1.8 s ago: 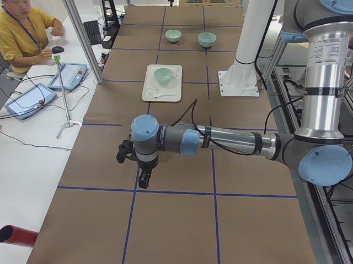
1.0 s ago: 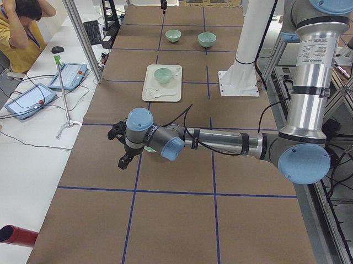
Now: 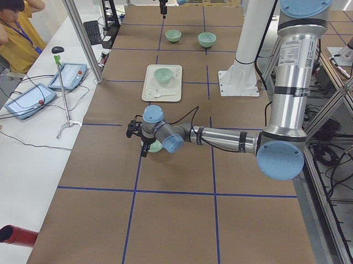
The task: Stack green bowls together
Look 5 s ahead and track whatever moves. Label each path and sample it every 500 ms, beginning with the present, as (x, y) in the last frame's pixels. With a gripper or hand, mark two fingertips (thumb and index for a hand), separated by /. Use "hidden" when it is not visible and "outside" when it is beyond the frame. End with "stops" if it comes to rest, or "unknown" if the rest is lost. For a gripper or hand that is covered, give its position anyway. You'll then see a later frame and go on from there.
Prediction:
light green bowl: (152, 145) (152, 145) (153, 123) (153, 99) (154, 74) (157, 70) (162, 72) (164, 73) stops
robot's left gripper: (148, 155)/(151, 143) (150, 154)/(152, 146) (150, 139)/(150, 138) (144, 105)/(144, 104) (152, 76)/(152, 76) (160, 75)/(160, 75) (165, 78)/(165, 78) (166, 79)/(166, 79) (161, 84)/(161, 76) (139, 105)/(145, 94) (127, 160)/(137, 145)

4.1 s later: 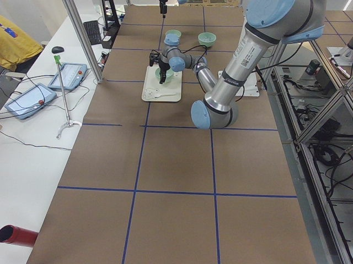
light green bowl: (173, 36) (173, 36) (173, 36) (173, 36) (173, 36) (174, 37) (170, 40) (161, 47) (161, 57) (163, 67) (164, 71)
hand on the left: outside outside outside outside outside outside outside (43, 52)/(44, 57) (47, 46)/(49, 49) (59, 48)/(61, 51) (63, 50)/(65, 53)
hand on the right: outside outside outside outside outside outside outside (52, 36)/(56, 38) (51, 35)/(56, 37) (59, 40)/(63, 42) (61, 42)/(65, 44)
robot's left gripper: (159, 85)/(160, 76) (133, 114)/(141, 103) (131, 171)/(140, 155) (138, 180)/(145, 162) (138, 179)/(144, 161) (138, 178)/(144, 160) (140, 181)/(146, 162) (148, 178)/(152, 160) (149, 174)/(153, 155) stops
robot's right gripper: (165, 20)/(163, 16) (167, 22)/(165, 17) (169, 23)/(168, 19) (172, 28)/(171, 23) (175, 34)/(173, 30) (174, 34)/(174, 33) (169, 35)/(169, 35) (161, 42)/(160, 42) (162, 55)/(162, 55) (165, 65)/(165, 64) (165, 66)/(165, 66)

